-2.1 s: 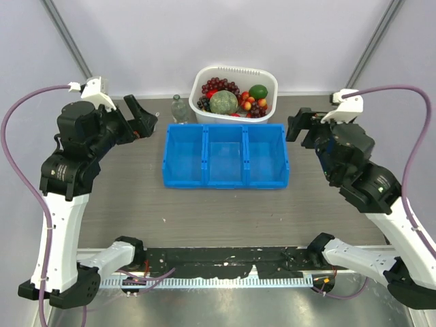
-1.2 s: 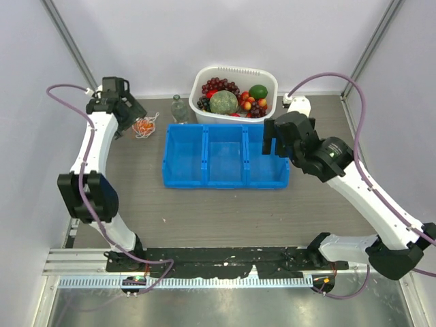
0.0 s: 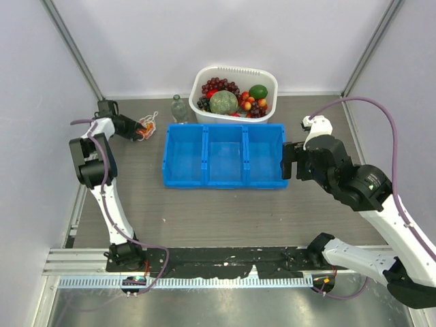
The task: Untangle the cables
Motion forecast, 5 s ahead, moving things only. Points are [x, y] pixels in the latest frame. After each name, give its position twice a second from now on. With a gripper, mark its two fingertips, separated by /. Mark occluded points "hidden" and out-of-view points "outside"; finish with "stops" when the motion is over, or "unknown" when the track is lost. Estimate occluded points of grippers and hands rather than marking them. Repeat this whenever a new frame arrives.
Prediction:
white cable: [147, 126] [146, 151] [161, 162] [216, 191] [228, 209] [221, 213] [219, 214] [219, 214] [219, 214] [219, 212] [220, 207]
white cable: [146, 128] [144, 153] [159, 165] [214, 193] [226, 209] [221, 213] [220, 214] [220, 214] [220, 214] [221, 212] [223, 203]
orange cable: [144, 129] [145, 154] [158, 168] [210, 197] [222, 213] [220, 215] [219, 215] [219, 215] [219, 215] [220, 212] [222, 201]
tangle of orange, yellow and white cables: [145, 128] [145, 153] [159, 166] [212, 195] [224, 211] [221, 214] [220, 215] [220, 215] [220, 215] [221, 212] [223, 202]
robot's left gripper: [143, 136]/[145, 129] [140, 162]/[141, 160] [150, 162]/[151, 162] [214, 202]/[215, 202] [206, 208]/[223, 208] [200, 209]/[212, 209] [199, 209]/[212, 208] [198, 201]/[217, 199] [208, 199]/[212, 198] [210, 201]/[210, 201] [189, 186]/[190, 186]
robot's right gripper: [282, 164]/[309, 160] [260, 172]/[284, 166] [246, 174]/[267, 167] [254, 175]/[275, 172] [242, 198]/[259, 194] [229, 213]/[239, 210] [225, 208]/[232, 206] [228, 210]/[230, 209] [228, 209]/[228, 209] [230, 209]/[230, 209] [253, 189]/[253, 189]

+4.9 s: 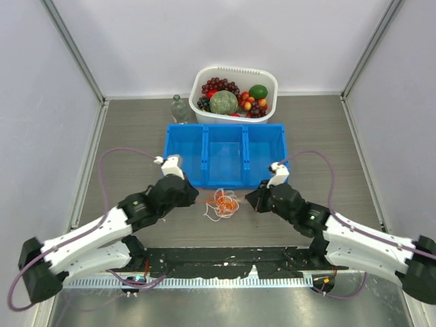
white cable: [221, 207] [217, 206] [233, 204] [236, 204] [236, 204] [236, 204] [227, 204] [212, 195] [201, 204] [197, 206] [197, 206]
white cable: [224, 204] [218, 197] [237, 197] [239, 197] [240, 197] [240, 197] [229, 201] [222, 202] [209, 211] stops
orange cable: [223, 203] [220, 194] [245, 206] [248, 208] [248, 208] [248, 208] [239, 204] [230, 199] [215, 206] [210, 208] [210, 208]
tangle of orange, yellow and white cables: [224, 204] [220, 196] [242, 201] [244, 201] [244, 201] [244, 201] [234, 202] [227, 199] [210, 207] [205, 208] [205, 208]
robot's left gripper: [196, 191]/[196, 191] [181, 186]/[181, 186] [169, 183]/[170, 183] [209, 202]/[220, 203] [229, 195]/[235, 195] [236, 197]/[236, 197] [217, 186]/[217, 186] [183, 170]/[183, 171] [189, 177]/[189, 177] [192, 180]/[192, 180] [191, 181]/[191, 181]
robot's right gripper: [247, 196]/[247, 196] [254, 186]/[254, 186] [263, 197]/[273, 197] [247, 205]/[257, 204] [242, 205]/[251, 204] [242, 205]/[251, 204] [245, 205]/[248, 205] [255, 206]/[258, 206] [231, 197]/[242, 192] [200, 216]/[207, 207] [200, 205]/[201, 204]

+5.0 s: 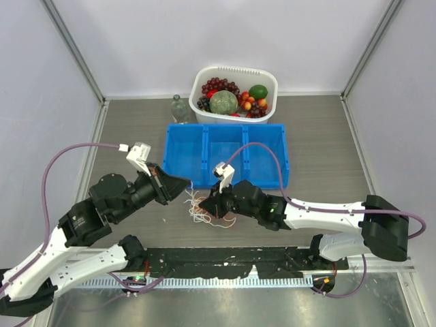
white cable: [197, 206] [181, 182] [162, 175] [174, 185] [187, 172] [192, 165] [187, 169] stops
white cable: [206, 213] [210, 205] [227, 212] stops
orange cable: [210, 208] [208, 203] [218, 211] [223, 207] [223, 207] [223, 207] [223, 207] [223, 207] [223, 207] [225, 208] [226, 209]
tangle of orange, yellow and white cables: [205, 208] [207, 200] [222, 210] [226, 206] [226, 206] [226, 206] [226, 206] [226, 206] [226, 206] [228, 206] [230, 208]
robot's left gripper: [191, 180]/[191, 180] [158, 157]/[159, 157] [140, 150]/[140, 150] [163, 149]/[163, 149] [181, 136]/[181, 136] [179, 122]/[179, 122] [167, 137]/[188, 134] [193, 189]/[205, 187] [207, 206]/[214, 207] [216, 212]/[225, 213] [226, 211]/[234, 213]
robot's right gripper: [200, 204]/[200, 204] [229, 209]/[229, 209] [257, 207]/[257, 207] [245, 201]/[258, 198] [249, 198]/[262, 195] [252, 199]/[265, 196] [249, 200]/[263, 197] [244, 202]/[256, 199] [228, 212]/[238, 209] [231, 217]/[240, 213] [234, 217]/[242, 215]

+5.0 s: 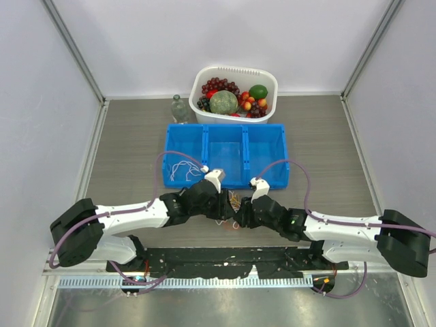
white cable: [228, 211] [227, 211] [225, 213] [224, 213] [224, 213] [229, 206] [245, 197] [268, 186] [285, 173] [278, 171] [272, 168]
tangle of orange, yellow and white cables: [230, 208] [229, 208] [228, 208] [228, 208] [227, 208] [228, 206] [230, 207] [232, 211] [233, 214] [235, 216] [237, 218]
robot's left gripper: [226, 211]/[234, 213] [212, 208]/[231, 211] [205, 209]/[221, 210] [203, 204]/[220, 205] [203, 209]/[218, 210] [204, 207]/[218, 207] [204, 206]/[219, 206] [204, 206]/[219, 206] [204, 206]/[219, 206] [205, 205]/[220, 205] [197, 197]/[216, 200]
robot's right gripper: [234, 217]/[242, 215] [237, 215]/[237, 215] [243, 201]/[245, 201] [232, 212]/[246, 211] [226, 215]/[231, 216] [233, 203]/[233, 203] [265, 178]/[265, 178] [320, 148]/[320, 147] [318, 131]/[318, 131] [368, 127]/[368, 127] [302, 145]/[302, 145]

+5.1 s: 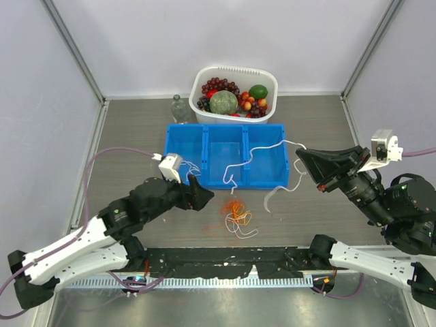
white cable: [270, 168] [232, 166] [202, 161] [182, 154] [182, 156] [184, 158] stops
orange cable: [227, 217] [227, 217] [227, 217] [227, 217] [227, 217] [227, 217] [227, 217] [227, 217] [226, 216] [226, 214] [218, 202]
robot's left gripper: [194, 188]/[213, 192] [168, 187]/[187, 190] [155, 191]/[172, 195] [153, 194]/[169, 198] [153, 195]/[169, 198] [160, 196]/[177, 198] [183, 205]/[201, 207] [207, 216]/[221, 217] [218, 214]/[226, 215] [221, 214]/[221, 214] [216, 184]/[216, 184]
robot's right gripper: [295, 148]/[295, 148] [234, 144]/[234, 144] [201, 117]/[202, 117] [183, 115]/[183, 115] [180, 124]/[181, 124] [180, 144]/[191, 138] [219, 170]/[229, 165] [236, 209]/[241, 206] [234, 213]/[239, 211] [235, 218]/[239, 217] [236, 212]/[241, 212]

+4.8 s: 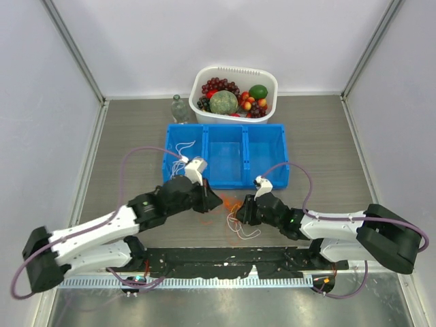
orange cable: [222, 208] [209, 186] [197, 160] [189, 132] [199, 118] [203, 123] [198, 127] [193, 149] [181, 130] [157, 112] [120, 114]
tangle of orange, yellow and white cables: [239, 218] [238, 216] [237, 214] [237, 214] [238, 214] [240, 217] [239, 211] [227, 177] [231, 212] stops
robot's left gripper: [221, 200]/[221, 200] [202, 161]/[203, 162] [186, 130]/[186, 131] [169, 84]/[169, 85] [186, 67]/[186, 68] [186, 72]/[187, 72] [175, 80]/[176, 81] [185, 115]/[185, 115] [161, 83]/[161, 84] [123, 46]/[123, 46] [71, 38]/[71, 38]
robot's right gripper: [235, 214]/[241, 214] [236, 209]/[241, 210] [238, 207]/[243, 208] [237, 207]/[242, 207] [235, 210]/[244, 210] [233, 198]/[247, 189] [231, 188]/[231, 188] [234, 166]/[235, 166] [235, 197]/[235, 196] [231, 206]/[232, 205] [230, 209]/[238, 206]

